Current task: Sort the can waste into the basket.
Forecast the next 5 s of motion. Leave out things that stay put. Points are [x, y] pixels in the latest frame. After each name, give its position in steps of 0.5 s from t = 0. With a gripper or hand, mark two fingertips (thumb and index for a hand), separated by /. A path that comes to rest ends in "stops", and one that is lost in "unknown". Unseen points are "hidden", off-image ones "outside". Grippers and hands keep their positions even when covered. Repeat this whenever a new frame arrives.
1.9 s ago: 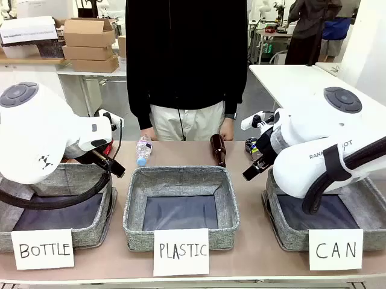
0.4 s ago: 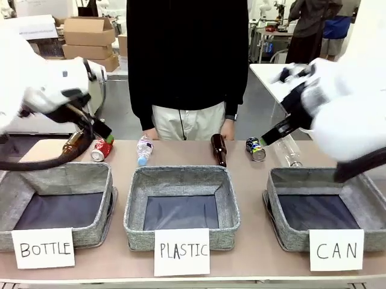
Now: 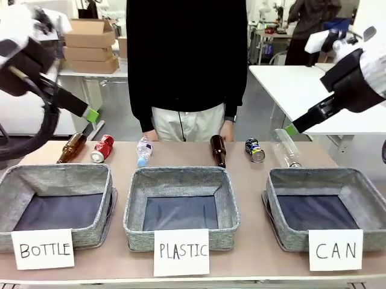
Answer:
dark brown glass bottle: [218, 149] [218, 149] [218, 149] [208, 139] [192, 34] [189, 10] [191, 11] [191, 11] [187, 10] [170, 7] [104, 97]
hand on the left: [157, 144]/[152, 149] [157, 144]/[151, 149] [156, 144]/[151, 149] [155, 143]/[149, 148] [156, 143]/[151, 149] [157, 143]/[152, 148] [158, 142]/[153, 148] [159, 141]/[153, 147] [161, 121]/[158, 127] [161, 36]/[165, 41] [111, 93]/[103, 95]
hand on the right: [221, 140]/[226, 144] [218, 136]/[223, 141] [217, 126]/[225, 135] [203, 132]/[216, 140] [199, 27]/[193, 36] [199, 1]/[188, 12] [201, 1]/[189, 13] [201, 1]/[189, 13] [201, 5]/[189, 16] [199, 27]/[191, 37] [210, 87]/[208, 93]
robot's left gripper: [94, 117]/[72, 103] [71, 88]/[67, 96] outside/[19, 68] outside/[21, 76] [22, 58]/[29, 83] [79, 99]/[59, 104] [87, 106]/[67, 109] [90, 109]/[71, 113] outside outside outside
robot's right gripper: [312, 116]/[288, 129] [319, 127]/[309, 117] [359, 121]/[370, 86] [355, 133]/[362, 102] stops

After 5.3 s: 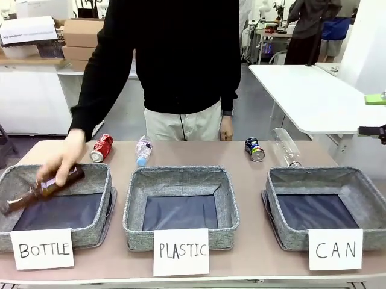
dark brown glass bottle: [46, 188] [54, 196] [63, 205] [68, 210] stops
red soda can: [102, 148] [102, 148] [102, 148] [102, 148] [102, 148] [102, 148] [102, 148] [103, 149] [95, 143] [74, 130] [54, 116]
large clear plastic bottle: [287, 149] [287, 149] [287, 149] [287, 149] [287, 149] [287, 149] [288, 149] [289, 148] [273, 150] [230, 157] [188, 164]
hand on the left: [60, 184]/[39, 182] [93, 168]/[78, 169] [126, 153]/[117, 156] [144, 143]/[139, 149] [142, 144]/[136, 149] [152, 144]/[147, 149] [153, 143]/[147, 149] [153, 143]/[148, 148] [153, 143]/[148, 148] stops
hand on the right: [221, 138]/[225, 141] [216, 138]/[220, 142] [210, 139]/[214, 143] [207, 139]/[211, 144] [208, 139]/[212, 144] [209, 139]/[213, 144] [233, 140]/[246, 142] [257, 140]/[278, 140] [258, 142]/[282, 143] [226, 146]/[244, 151] [194, 149]/[205, 160]
robot's left gripper: outside outside outside [52, 102]/[36, 109] [99, 140]/[81, 140] [109, 140]/[91, 141] [117, 147]/[98, 147] [119, 151]/[100, 151] [110, 152]/[106, 152] [111, 146]/[102, 146] [81, 116]/[71, 115]

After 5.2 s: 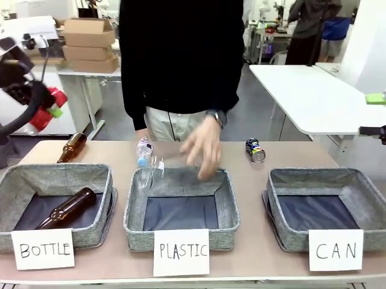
red soda can: [46, 111] [14, 125] [57, 136] [186, 147] [310, 193] [351, 208] [337, 204] [329, 205] [325, 209] [323, 212] [323, 212]
small water bottle with blue cap: [144, 151] [144, 151] [144, 151] [144, 151] hidden hidden hidden hidden hidden [177, 13] [175, 11]
large clear plastic bottle: [171, 167] [181, 196] [185, 207] stops
hand on the left: [150, 143]/[144, 148] [147, 141]/[142, 146] [147, 142]/[141, 147] outside outside outside outside outside outside [167, 1]/[178, 14] [165, 1]/[177, 10]
hand on the right: [182, 151]/[190, 164] [184, 163]/[193, 177] [203, 150]/[208, 159] [220, 138]/[224, 141] [215, 139]/[218, 144] [209, 140]/[213, 144] [215, 140]/[219, 144] outside outside outside outside
robot's left gripper: [58, 116]/[48, 115] outside [35, 142]/[28, 139] [222, 148]/[217, 137] outside/[379, 179] [358, 223]/[356, 204] [336, 220]/[335, 196] [328, 214]/[325, 185] [322, 208]/[319, 174] [233, 153]/[228, 128] [127, 95]/[114, 88]
robot's right gripper: [357, 131]/[364, 100] [357, 131]/[364, 100] [361, 129]/[369, 98] outside outside outside outside outside stops

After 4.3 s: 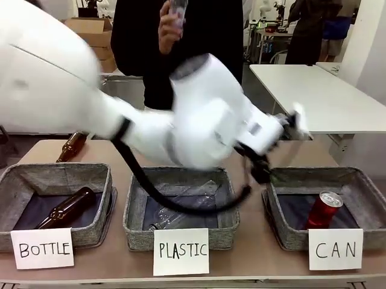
amber glass bottle: [72, 148] [72, 148] [72, 148] [72, 148] [72, 148] [72, 148] [72, 148] [72, 148] [72, 148] [86, 144] [133, 89]
small water bottle with blue cap: [177, 13] [176, 11] [174, 10] [151, 122] [152, 206] stops
hand on the left: [168, 2]/[178, 16] [166, 1]/[177, 12] [163, 0]/[177, 7] [164, 116]/[142, 123] [166, 193]/[147, 205] [160, 70]/[153, 75] [149, 130]/[143, 135] [146, 142]/[140, 148] [119, 135]/[109, 134] [102, 132]/[87, 126] [135, 84]/[127, 89]
hand on the right: outside outside [213, 141]/[217, 147] [215, 139]/[220, 144] [218, 137]/[221, 140] [216, 138]/[220, 142] [210, 137]/[214, 141] [209, 138]/[214, 141] [210, 139]/[214, 143] [211, 140]/[215, 145] [213, 139]/[217, 144]
robot's left gripper: [279, 185]/[276, 155] [172, 114]/[161, 97] [31, 83]/[19, 92] outside outside stops
robot's right gripper: outside outside outside outside outside outside outside [350, 143]/[326, 143] [313, 123]/[290, 132] [278, 120]/[259, 132] [280, 130]/[260, 139]

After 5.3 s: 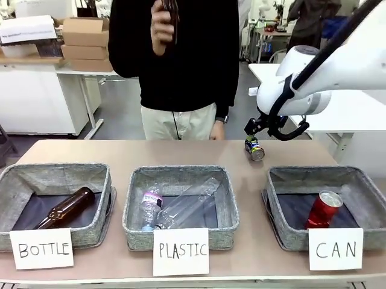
amber glass bottle: [169, 14] [138, 23] [33, 184] [43, 208] [47, 211] stops
black, blue and yellow can: [255, 150] [255, 150] [255, 150] [256, 150] [258, 148] [302, 138] [359, 168] [350, 185] [341, 202] [338, 208] [338, 208]
hand on the left: [161, 1]/[170, 16] [150, 23]/[135, 25] [47, 181]/[14, 185] [48, 207]/[24, 210] [52, 140]/[42, 137] [147, 134]/[140, 137] [146, 143]/[140, 148] [147, 143]/[142, 149] [149, 144]/[143, 149] [155, 144]/[150, 149] [157, 144]/[151, 149]
robot's right gripper: [269, 137]/[249, 141] [264, 147]/[245, 150] [257, 156]/[252, 157] [254, 155]/[253, 155] [260, 153]/[251, 154] [305, 137]/[296, 140] [366, 175]/[360, 179] [363, 170]/[354, 178] [363, 165]/[350, 175] [335, 140]/[325, 137] [331, 104]/[337, 84]

